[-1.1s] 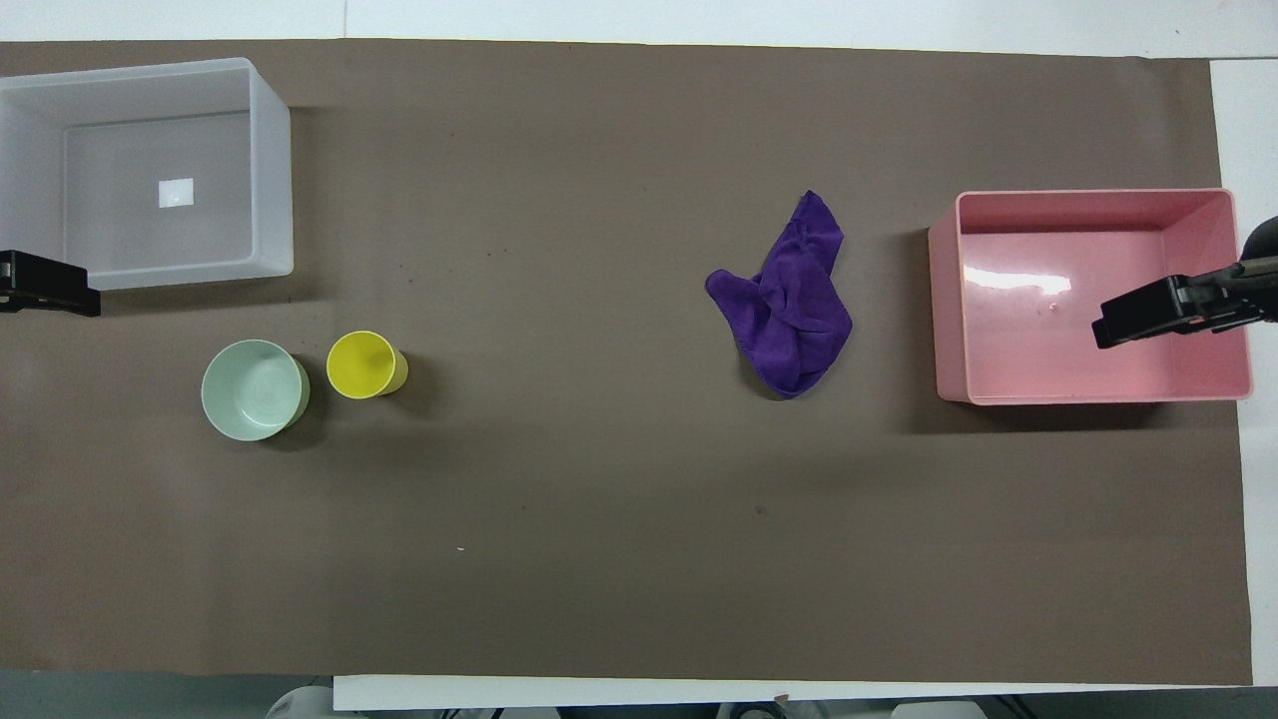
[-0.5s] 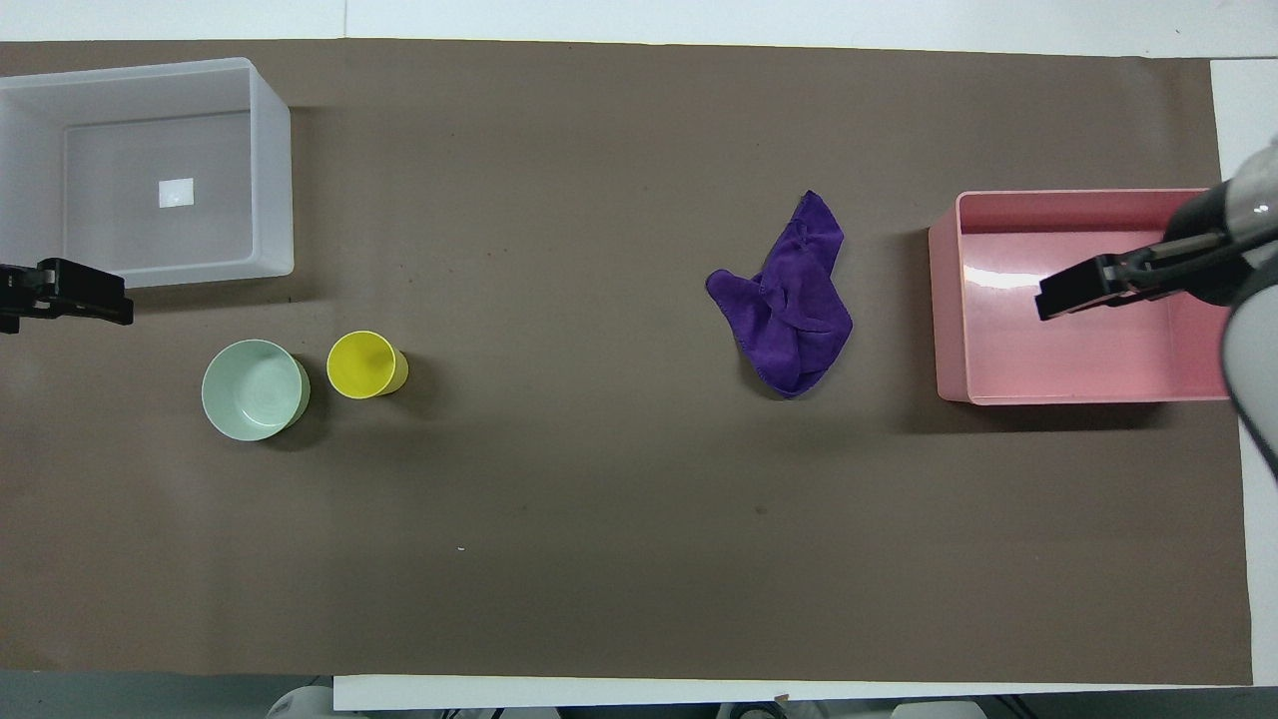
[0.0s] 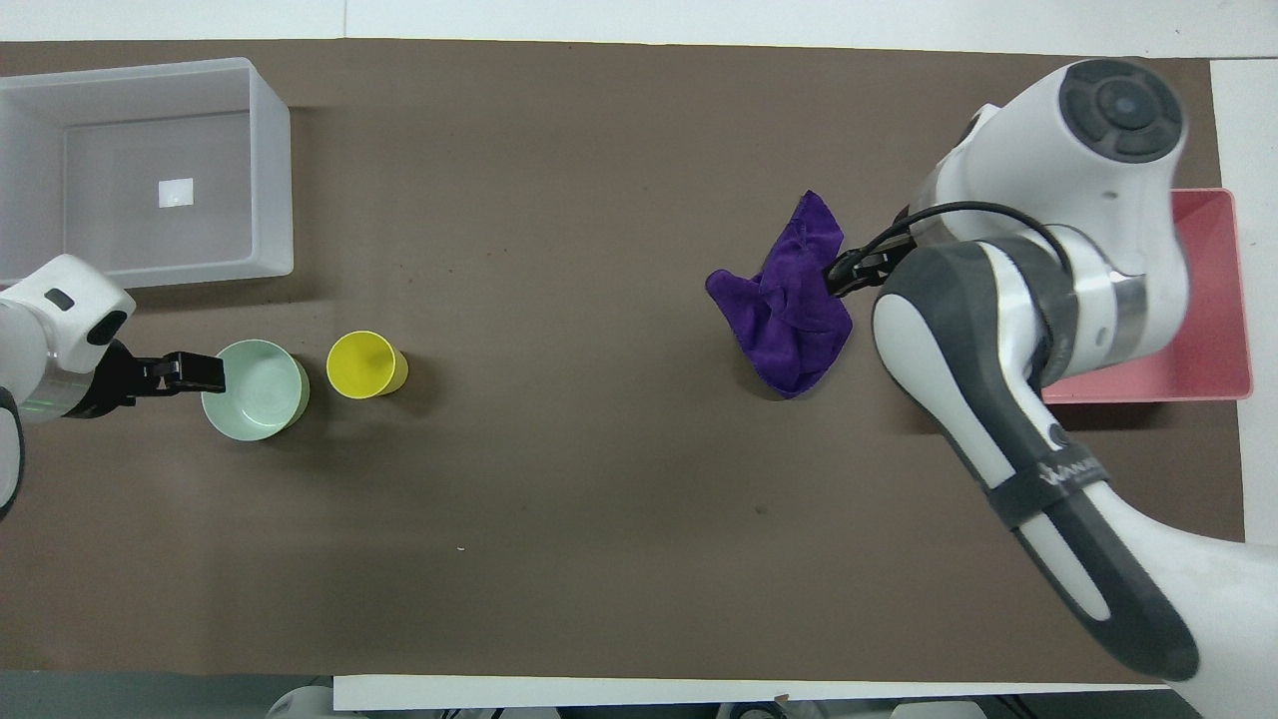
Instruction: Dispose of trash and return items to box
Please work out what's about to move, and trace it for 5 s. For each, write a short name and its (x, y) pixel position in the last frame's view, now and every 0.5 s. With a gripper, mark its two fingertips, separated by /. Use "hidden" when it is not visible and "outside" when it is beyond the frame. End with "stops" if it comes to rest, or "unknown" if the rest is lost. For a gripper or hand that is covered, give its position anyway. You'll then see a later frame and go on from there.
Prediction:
mint green bowl: (256, 389) (256, 389) (272, 386) (194, 332) (159, 198) (175, 160) (190, 182) stops
yellow cup: (367, 365) (367, 365) (367, 365) (367, 365) (367, 365) (367, 365) (367, 365) (367, 365) (367, 365) (296, 310) (191, 229)
purple cloth: (787, 302) (787, 302) (787, 302) (806, 294) (900, 279) (1000, 288) (1073, 320) (1039, 322) stops
robot's left gripper: (213, 379)/(128, 392) (267, 399)/(202, 410) (238, 393)/(234, 394) (142, 342)/(139, 343) (115, 202)/(112, 203) (147, 185)/(145, 186) (144, 166)/(97, 185) (246, 303)/(166, 325) (363, 375)/(296, 398) (343, 374)/(337, 377) (189, 260)/(186, 261)
robot's right gripper: (920, 268)/(844, 288) (820, 296)/(756, 312) (801, 312)/(765, 321) (808, 302)/(802, 303) (895, 276)/(888, 277) (1068, 274)/(1061, 274) (1099, 318)/(1093, 317) (1112, 319)/(1058, 314) (1109, 292)/(1021, 297) (1142, 306)/(1042, 316) (1150, 311)/(1047, 321)

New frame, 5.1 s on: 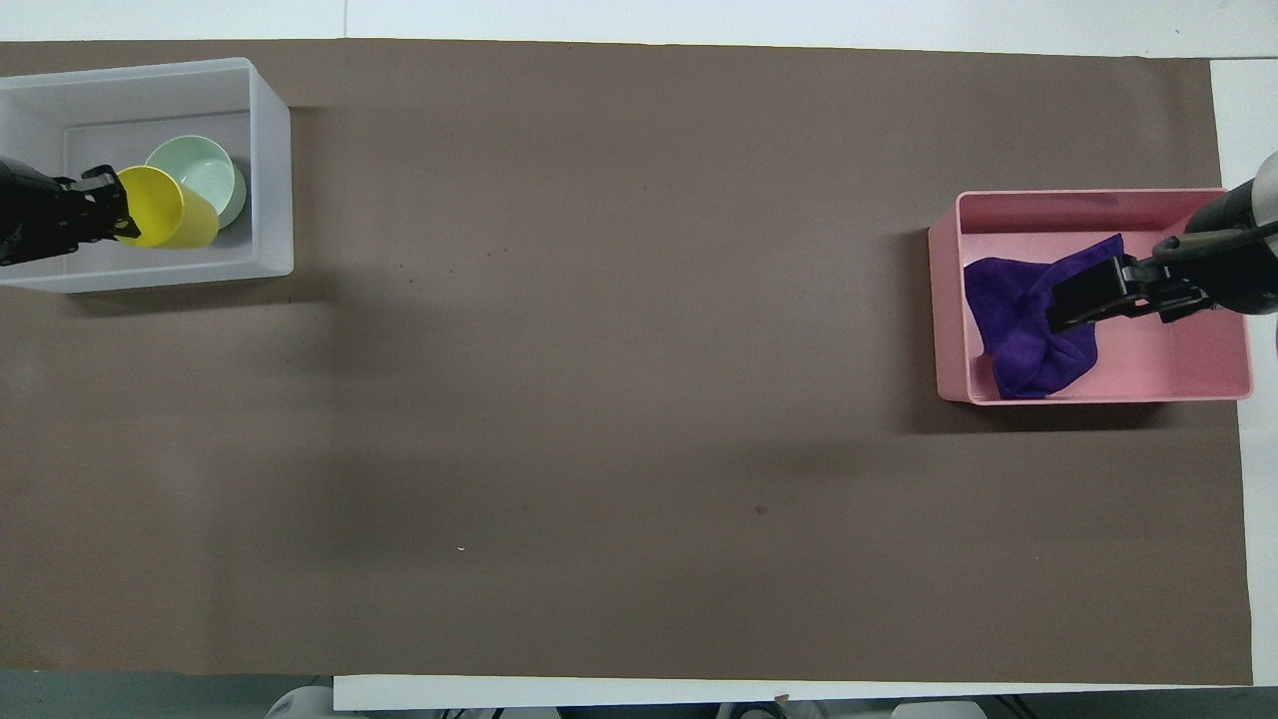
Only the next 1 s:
robot's left gripper: (136, 232)/(134, 233) (135, 202)/(134, 203) (140, 190)/(125, 198)

